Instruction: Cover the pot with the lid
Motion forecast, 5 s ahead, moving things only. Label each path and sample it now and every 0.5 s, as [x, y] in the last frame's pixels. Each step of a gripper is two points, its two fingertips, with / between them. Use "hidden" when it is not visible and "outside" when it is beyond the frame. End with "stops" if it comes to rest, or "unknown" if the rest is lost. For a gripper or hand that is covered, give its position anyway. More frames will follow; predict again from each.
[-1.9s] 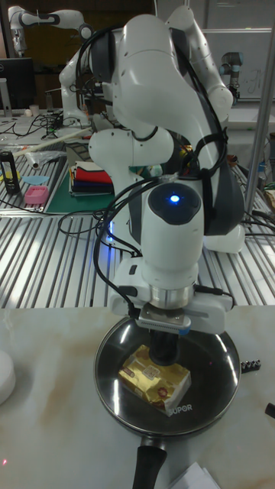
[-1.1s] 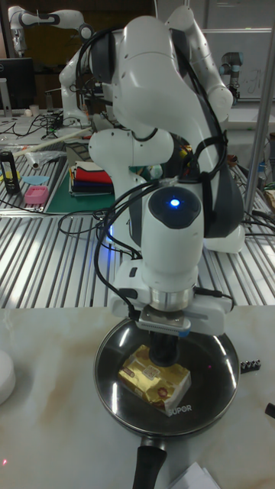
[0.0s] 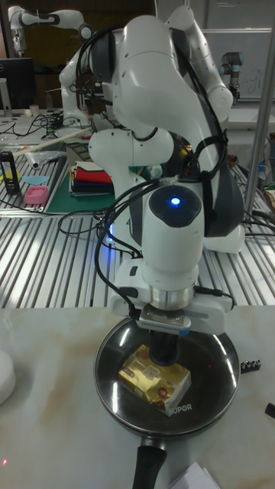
robot gripper: [155, 346]/[173, 349] [154, 346]/[173, 349] [154, 347]/[172, 350] [155, 346]/[173, 349] [155, 346]/[173, 349] [155, 346]/[172, 349] [150, 345]/[177, 349] [145, 343]/[183, 349] [139, 338]/[187, 344] [134, 316]/[183, 322] [128, 294]/[179, 300]

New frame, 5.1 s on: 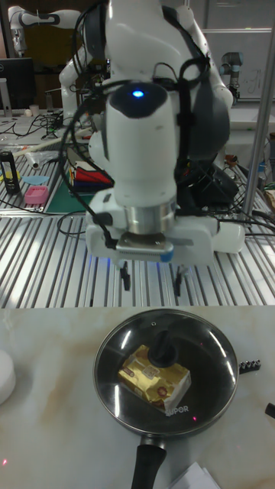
robot gripper: [127, 290]/[178, 296] [127, 286]/[170, 291] [127, 282]/[161, 286] [127, 279]/[152, 281] [127, 275]/[144, 277] [126, 271]/[135, 272] [122, 270]/[128, 270] [116, 270]/[121, 271] [112, 271]/[117, 271] stops

